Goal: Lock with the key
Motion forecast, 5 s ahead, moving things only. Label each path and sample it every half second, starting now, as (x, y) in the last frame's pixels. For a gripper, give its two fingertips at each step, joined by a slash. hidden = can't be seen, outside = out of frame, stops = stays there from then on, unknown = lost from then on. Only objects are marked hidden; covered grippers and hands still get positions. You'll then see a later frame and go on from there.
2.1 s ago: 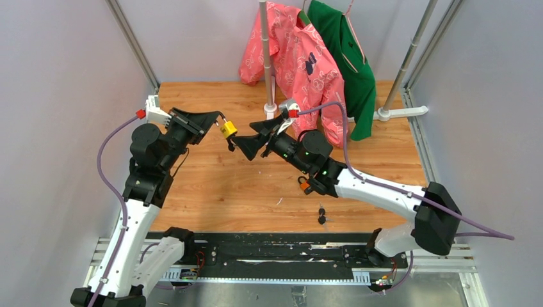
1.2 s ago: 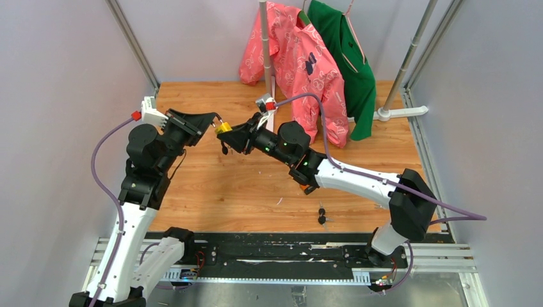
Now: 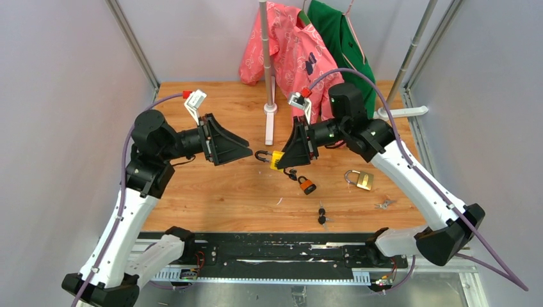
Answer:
yellow padlock: (272, 159) (270, 159) (266, 157) (264, 151) (265, 142) stops
robot's left gripper: (249, 144)/(252, 150) (258, 152)/(262, 155) (261, 154)/(261, 154) (257, 150)/(257, 151) (258, 139)/(258, 140) (257, 138)/(257, 138) (253, 134)/(256, 137) (252, 138)/(259, 145) (250, 141)/(254, 145) stops
robot's right gripper: (277, 165)/(277, 160) (273, 164)/(273, 160) (269, 161)/(269, 157) (266, 156)/(264, 153) (263, 145)/(263, 140) stops

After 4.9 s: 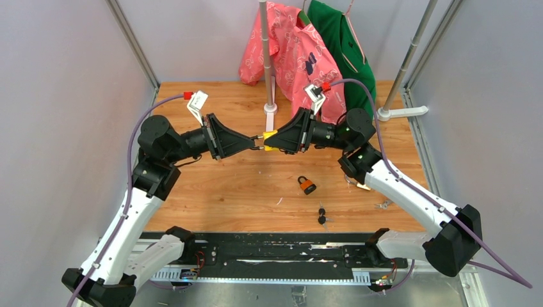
robot's left gripper: (255, 142)/(255, 142) (256, 144)/(256, 145) (259, 144)/(259, 144) (260, 141)/(260, 141) (260, 142)/(260, 143) (266, 143)/(266, 143) (266, 143)/(266, 144) (259, 142)/(259, 143) (255, 140)/(255, 140) stops
robot's right gripper: (264, 142)/(264, 139) (268, 149)/(268, 141) (266, 149)/(266, 141) (261, 147)/(260, 140) (260, 146)/(259, 140) (258, 146)/(256, 140) (257, 147)/(255, 141) (253, 150)/(252, 141) (262, 145)/(261, 137) stops

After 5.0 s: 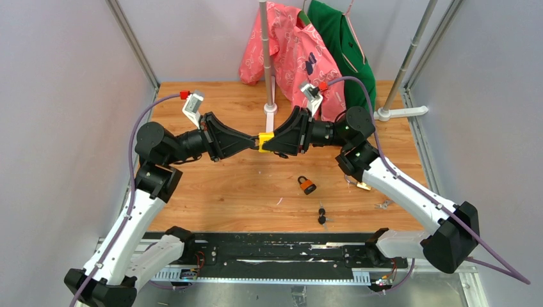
yellow padlock: (262, 142) (259, 149) (256, 156) (253, 163) (253, 163) (252, 164) (247, 160) (249, 163) (257, 171) (259, 178) (256, 178)
silver keys on a ring: hidden hidden hidden (264, 172) (264, 173) (265, 176) (272, 186) (276, 192) (279, 195) (279, 198) (276, 203)
robot's left gripper: (253, 139)/(253, 139) (250, 134)/(251, 134) (247, 148)/(247, 149) (245, 158)/(246, 159) (246, 158)/(246, 158) (246, 159)/(246, 160) (240, 152)/(240, 153) (243, 175)/(244, 176) (255, 168)/(255, 168) (258, 171)/(258, 171) (251, 167)/(258, 169)
robot's right gripper: (263, 145)/(262, 141) (268, 152)/(267, 144) (287, 154)/(289, 140) (269, 170)/(268, 158) (263, 171)/(262, 168) (264, 172)/(264, 172) (271, 188)/(271, 188) (276, 181)/(276, 181) (279, 184)/(279, 184) (279, 192)/(279, 192) (274, 201)/(275, 201)

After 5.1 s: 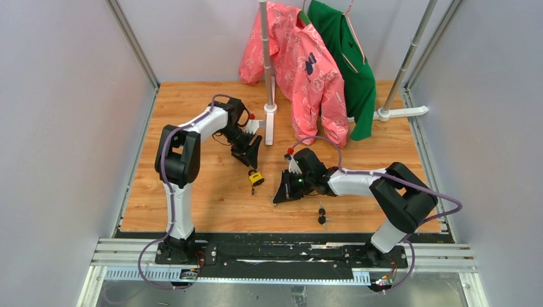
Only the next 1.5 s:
robot's left gripper: (249, 165)/(257, 167) (224, 141)/(238, 144) (193, 140)/(215, 140) (166, 123)/(197, 119)
robot's right gripper: (274, 201)/(274, 201) (265, 191)/(277, 190) (291, 137)/(314, 130) (362, 121)/(395, 119)

